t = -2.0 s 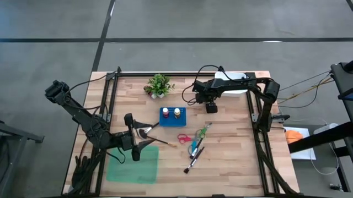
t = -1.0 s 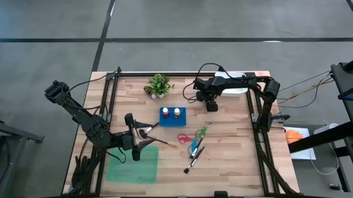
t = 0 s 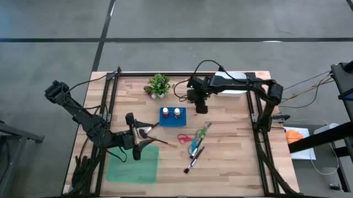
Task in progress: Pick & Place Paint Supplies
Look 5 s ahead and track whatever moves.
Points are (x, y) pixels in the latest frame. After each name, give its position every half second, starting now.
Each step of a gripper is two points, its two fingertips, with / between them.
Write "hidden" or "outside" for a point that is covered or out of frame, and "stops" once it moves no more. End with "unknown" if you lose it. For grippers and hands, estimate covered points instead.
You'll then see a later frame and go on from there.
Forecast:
black paint bottle with white cap: hidden (179, 113) (197, 134) (203, 148) (201, 157) (202, 161) (201, 166) (202, 170) (198, 169) (191, 158) (189, 166)
robot's left gripper: (153, 125)/(156, 139) (159, 130)/(159, 144) (165, 137)/(163, 153) (180, 147)/(179, 161) (188, 146)/(190, 158) (188, 156)/(187, 165) (191, 157)/(188, 167) (190, 158)/(184, 169) (188, 165)/(182, 173) (179, 170)/(177, 175) (183, 170)/(180, 175)
robot's right gripper: (194, 104)/(194, 100) (179, 116)/(178, 111) (188, 139)/(186, 133) (198, 156)/(195, 150) (199, 162)/(195, 156) (199, 165)/(195, 160) (199, 172)/(194, 167) (203, 176)/(197, 173) (197, 173)/(191, 169) (191, 163)/(187, 158) (190, 170)/(186, 165)

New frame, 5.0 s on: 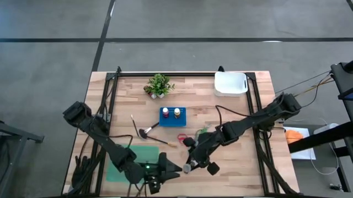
black paint bottle with white cap: (189, 166) (189, 167) (189, 168) (190, 170) (192, 174) (189, 171) (185, 165) (181, 162) (177, 162) (174, 168) (172, 166)
robot's left gripper: (183, 170)/(180, 175) (188, 167)/(184, 174) (189, 173)/(183, 179) (188, 174)/(182, 180) (183, 181)/(176, 186) (176, 183)/(169, 189) (166, 152)/(164, 161) (165, 150)/(166, 156) (175, 154)/(174, 162) (170, 166)/(163, 174) (173, 161)/(167, 170)
robot's right gripper: (190, 170)/(186, 165) (189, 173)/(185, 168) (190, 173)/(186, 169) (191, 174)/(187, 169) (195, 181)/(190, 177) (194, 179)/(190, 175) (183, 152)/(182, 146) (181, 161)/(179, 156) (177, 170)/(174, 166) (177, 174)/(174, 169) (174, 170)/(171, 165)

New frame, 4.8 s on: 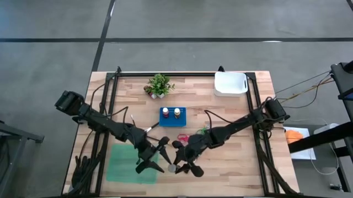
black paint bottle with white cap: (173, 168) (171, 163) (170, 163) (170, 163) (168, 163) (166, 161) (165, 153) (165, 146) stops
robot's left gripper: (171, 165)/(164, 173) (174, 157)/(170, 166) (173, 161)/(168, 170) (172, 163)/(169, 168) (171, 164)/(168, 169) (161, 160)/(158, 166) (160, 141)/(158, 148) stops
robot's right gripper: (175, 174)/(172, 169) (172, 166)/(171, 160) (171, 165)/(170, 160) (171, 166)/(169, 160) (174, 173)/(169, 162) (180, 164)/(179, 152) (177, 154)/(180, 147) (177, 152)/(180, 145) (171, 149)/(176, 140) (171, 150)/(174, 144) (170, 152)/(172, 147)

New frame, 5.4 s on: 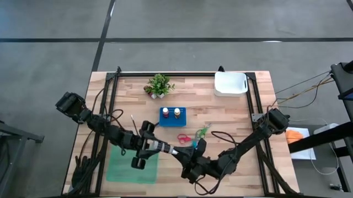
black paint bottle with white cap: (164, 147) (172, 133) (171, 109) (166, 103) (170, 110) (174, 116) hidden hidden hidden hidden hidden
robot's left gripper: (162, 142)/(160, 152) (158, 128)/(161, 145) (145, 127)/(147, 145) (145, 128)/(147, 146) (139, 119)/(142, 137) stops
robot's right gripper: (172, 150)/(173, 147) (178, 139)/(181, 136) (178, 115)/(181, 111) (171, 108)/(172, 104) (179, 114)/(180, 110) (182, 119)/(182, 115) (185, 119)/(186, 115) stops

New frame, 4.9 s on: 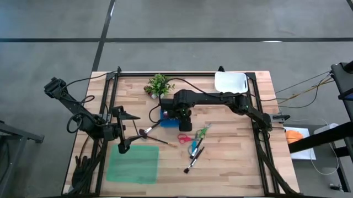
robot's left gripper: (140, 119)/(143, 136) (140, 119)/(143, 136) (140, 119)/(143, 136) (141, 119)/(144, 137) (137, 105)/(144, 118) (134, 79)/(145, 86) (130, 80)/(135, 78) (145, 86)/(150, 85) (141, 92)/(147, 92) (135, 95)/(141, 96) (142, 97)/(145, 102)
robot's right gripper: (185, 120)/(185, 117) (185, 121)/(185, 116) (184, 121)/(183, 115) (181, 117)/(181, 111) (184, 131)/(183, 124) (189, 146)/(188, 138) (192, 149)/(191, 141) (193, 153)/(192, 145) (196, 158)/(195, 150) stops

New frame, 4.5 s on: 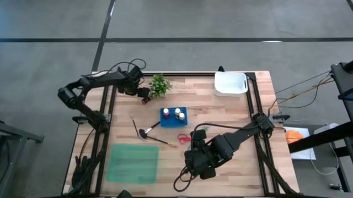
magenta paint bottle with white cap: (148, 98) (146, 98) (145, 97) hidden hidden (148, 101) (153, 107) (158, 122) (158, 134) (159, 138) (162, 139)
robot's left gripper: (135, 95)/(141, 96) (142, 97)/(145, 102) (141, 92)/(146, 100) (140, 96)/(145, 104) (140, 100)/(142, 104) (142, 104)/(143, 108) (147, 108)/(148, 112) (154, 121)/(153, 126) (157, 133)/(155, 138) (160, 136)/(158, 142) (160, 137)/(158, 143)
robot's right gripper: (196, 158)/(195, 150) (196, 158)/(194, 150) (196, 158)/(194, 149) (196, 158)/(194, 150) (196, 158)/(194, 150) (196, 160)/(194, 151) (192, 164)/(189, 156) (179, 159)/(176, 152) (169, 151)/(167, 144) (167, 144)/(164, 137) (167, 143)/(165, 136)

